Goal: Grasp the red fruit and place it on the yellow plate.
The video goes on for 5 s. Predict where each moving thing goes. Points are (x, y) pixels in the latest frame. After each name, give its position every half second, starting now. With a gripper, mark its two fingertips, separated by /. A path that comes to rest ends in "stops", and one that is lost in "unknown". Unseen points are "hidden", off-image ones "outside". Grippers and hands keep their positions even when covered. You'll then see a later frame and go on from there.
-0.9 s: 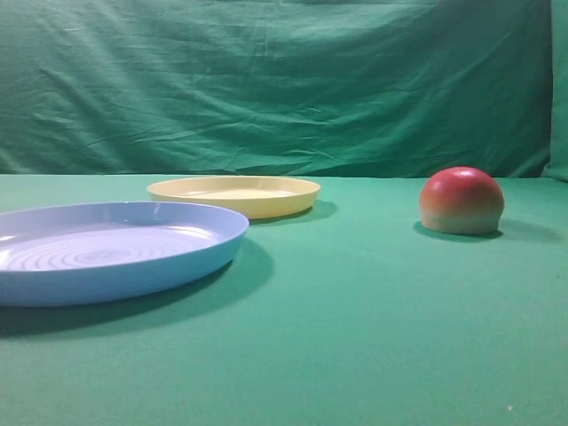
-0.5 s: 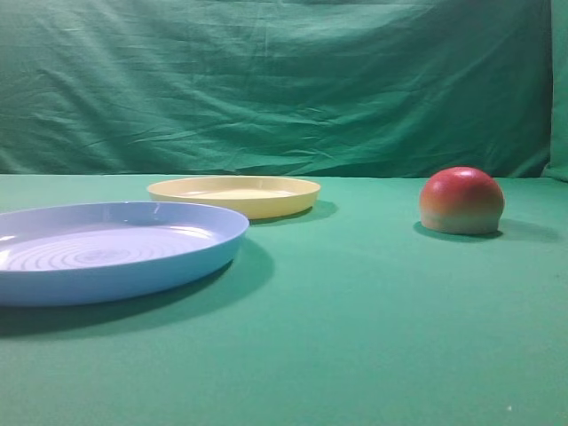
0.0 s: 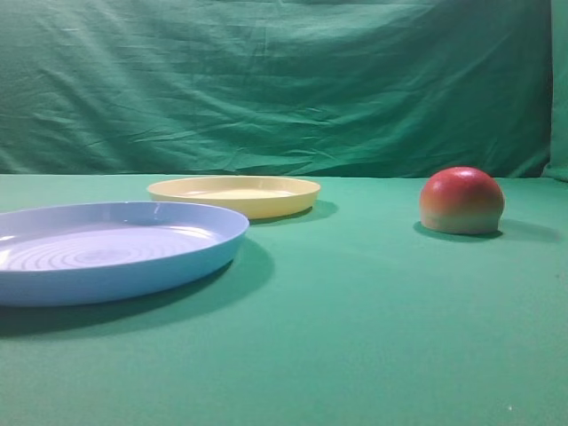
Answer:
red fruit: (461, 201) (461, 201) (461, 201) (461, 201) (461, 201) (461, 201) (461, 201) (461, 200) (368, 119) (308, 138) (262, 176)
black robot gripper: outside outside outside outside outside outside (429, 167)/(500, 154) (430, 215)/(493, 193) (348, 141)/(389, 127) (280, 146)/(331, 134) (223, 170)/(288, 159)

